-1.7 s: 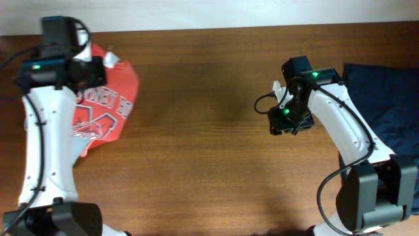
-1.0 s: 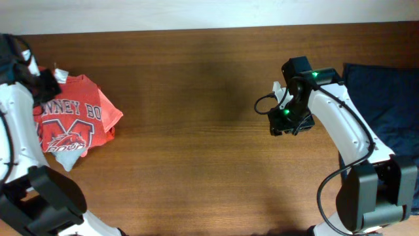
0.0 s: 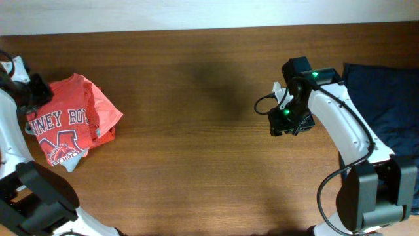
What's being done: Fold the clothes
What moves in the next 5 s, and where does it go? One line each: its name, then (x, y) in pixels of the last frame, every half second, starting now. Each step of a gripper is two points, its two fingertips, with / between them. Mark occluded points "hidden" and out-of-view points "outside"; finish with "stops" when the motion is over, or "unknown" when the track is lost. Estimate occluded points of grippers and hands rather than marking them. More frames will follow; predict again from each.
robot's left gripper: (53, 94)/(54, 94) (71, 83)/(71, 83) (84, 95)/(93, 89) (66, 72)/(85, 65) (115, 60)/(147, 65) (117, 80)/(152, 85) (109, 123)/(148, 131) (113, 148)/(150, 156) stops
robot's right gripper: (271, 133)/(287, 131) (271, 133)/(287, 131) (272, 135)/(287, 132) (269, 130)/(287, 127) (260, 85)/(291, 79) (285, 86)/(321, 83) (295, 145)/(331, 141) (292, 159)/(327, 156) (299, 157)/(336, 156) (308, 165)/(347, 164) (307, 158)/(346, 156)

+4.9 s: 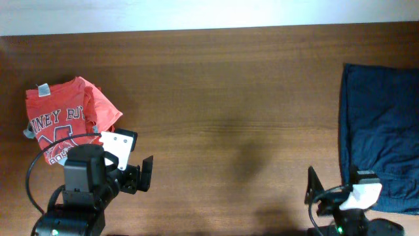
robot's left gripper: (113, 148)/(150, 156) (113, 149)/(150, 157) (113, 149)/(150, 157) (113, 149)/(150, 157) (103, 152)/(142, 158) (108, 147)/(145, 151) stops
robot's right gripper: (311, 166)/(350, 164) (293, 141)/(328, 138) (288, 145)/(321, 141) stops

